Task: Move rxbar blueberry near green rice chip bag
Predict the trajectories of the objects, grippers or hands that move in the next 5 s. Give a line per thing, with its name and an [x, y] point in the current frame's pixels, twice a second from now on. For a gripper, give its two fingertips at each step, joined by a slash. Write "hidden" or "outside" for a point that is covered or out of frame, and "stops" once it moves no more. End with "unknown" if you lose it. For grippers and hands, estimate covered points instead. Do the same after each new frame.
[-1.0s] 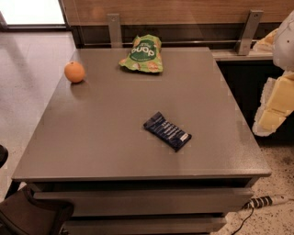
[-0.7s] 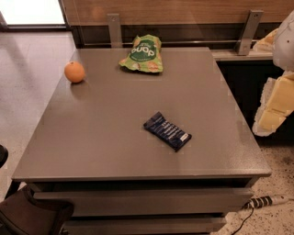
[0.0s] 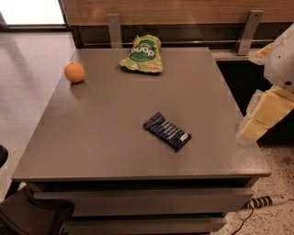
white robot gripper with yellow fingers: [242, 140]/[250, 58] [209, 158]/[234, 89] [178, 171]/[215, 115] [170, 146]/[218, 100] [169, 132]/[225, 89] [165, 135]/[218, 95] [159, 143]/[210, 101] [152, 152]/[202, 109] [146, 162]/[194, 117] [147, 152]/[184, 119] [156, 138]/[171, 123]

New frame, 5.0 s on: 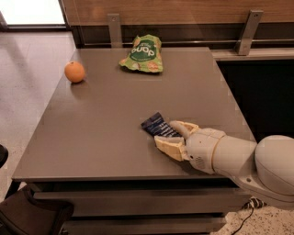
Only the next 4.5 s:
dark blue rxbar blueberry bar: [164, 131] [166, 130] [172, 127] [190, 104] [205, 80] [208, 64] [196, 57] [186, 55] [185, 56] [187, 67]
white robot gripper with yellow fingers: [156, 138]/[171, 123] [158, 136]/[172, 122] [165, 133]/[178, 119] [184, 109]/[196, 97] [200, 84]/[212, 74] [202, 67]/[215, 58] [191, 59]/[202, 51] [181, 56]/[192, 49] [180, 57]/[191, 50] [175, 60]/[195, 50]

